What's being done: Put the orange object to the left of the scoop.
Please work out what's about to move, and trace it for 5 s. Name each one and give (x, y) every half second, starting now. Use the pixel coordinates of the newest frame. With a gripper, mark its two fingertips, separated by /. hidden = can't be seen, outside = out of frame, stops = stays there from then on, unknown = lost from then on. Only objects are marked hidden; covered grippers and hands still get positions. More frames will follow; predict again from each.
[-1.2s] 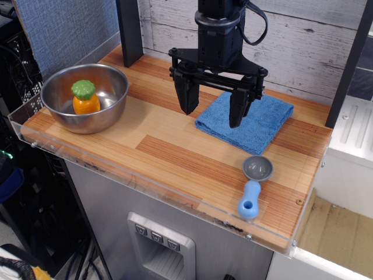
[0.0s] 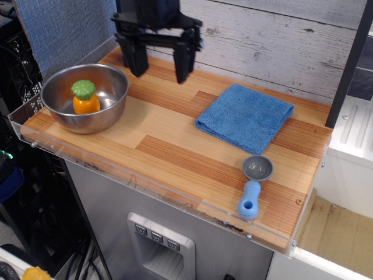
orange toy carrot with green top: (85, 99) (85, 99) (85, 99) (85, 99) (85, 99) (85, 99) (89, 99) (94, 100) (85, 76) (128, 107) (170, 139)
black robot gripper: (138, 76)/(181, 82) (108, 61)/(147, 68) (79, 51)/(114, 59) (61, 63)/(94, 72) (50, 82)/(81, 92) (57, 92)/(89, 101) (73, 92)/(98, 99) (82, 93)/(104, 98) (71, 68)/(96, 72) (113, 99)/(140, 105) (156, 130)/(185, 138)

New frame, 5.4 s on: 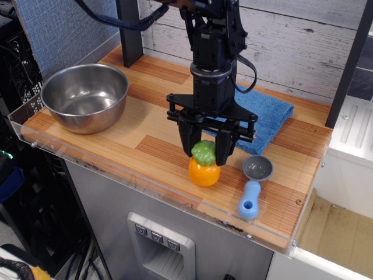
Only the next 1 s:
orange toy carrot with green top: (204, 164) (206, 167) (209, 171)
black robot gripper: (191, 155)/(220, 165) (187, 155)/(223, 167) (179, 140)/(223, 151)

